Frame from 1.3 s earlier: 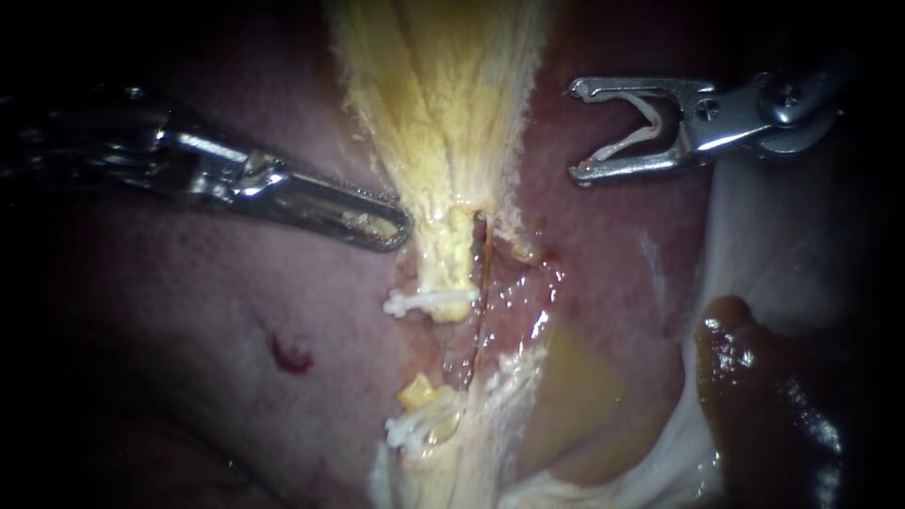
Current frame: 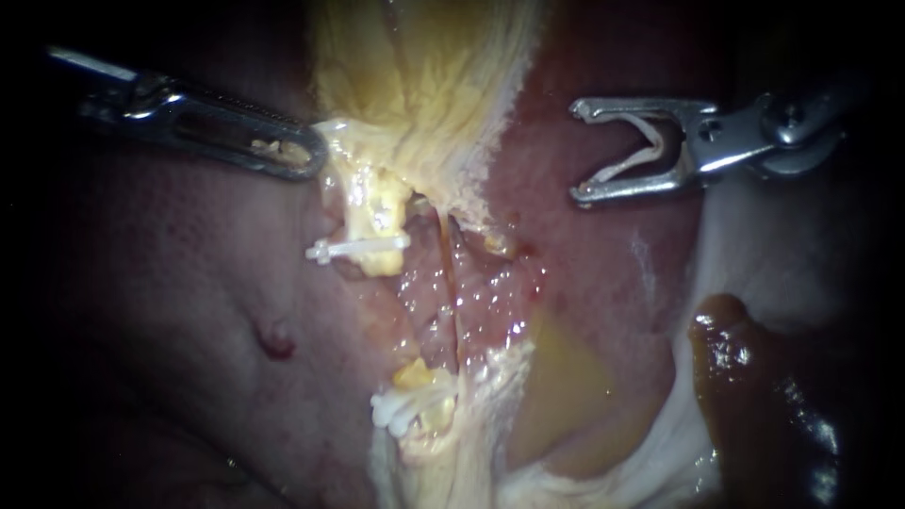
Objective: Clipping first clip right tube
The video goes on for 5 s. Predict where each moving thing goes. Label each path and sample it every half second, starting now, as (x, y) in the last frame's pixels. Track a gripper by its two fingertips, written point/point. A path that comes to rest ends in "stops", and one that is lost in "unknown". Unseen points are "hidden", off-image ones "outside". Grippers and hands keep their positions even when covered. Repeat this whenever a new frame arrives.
white surgical clip: (631, 147) (609, 219) (576, 269) (542, 310) (516, 327) (497, 332) (483, 350) (475, 365) (458, 372) (438, 378) (441, 387)
thin reddish tube: (454, 291) (454, 291) (454, 291) (454, 291) (454, 291) (454, 291) (454, 293) (452, 296) (444, 296) (436, 294) (436, 297)
right gripper: (573, 107)/(571, 197) (550, 182)/(546, 267) (519, 235)/(517, 318) (489, 279)/(487, 359) (467, 299)/(462, 374) (450, 304)/(445, 378) (433, 327)/(437, 399) (419, 347)/(430, 417) (399, 354)/(411, 423) (376, 359)/(390, 428) (376, 371)/(394, 440)

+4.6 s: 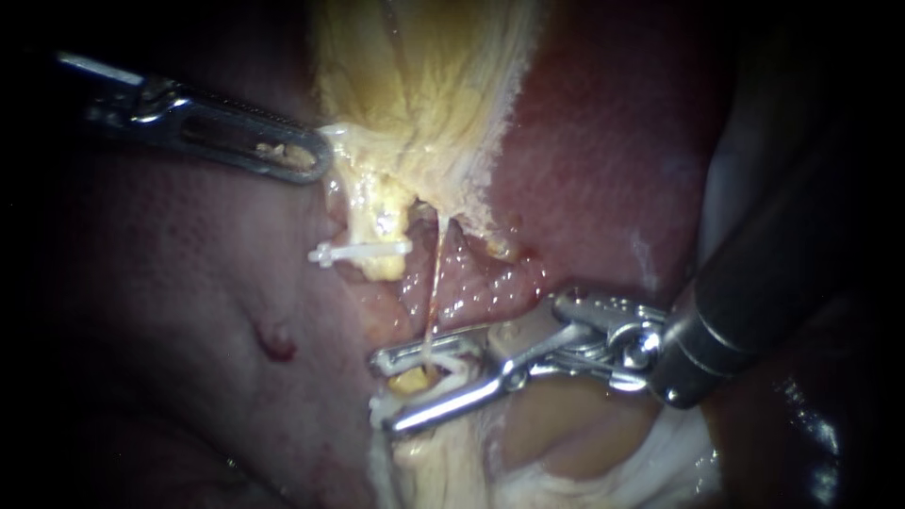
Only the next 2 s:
white surgical clip: (434, 379) (443, 389) stops
right gripper: (372, 361)/(386, 428) (378, 373)/(396, 443) (381, 381)/(405, 449) (384, 387)/(404, 442) (382, 400)/(392, 428)

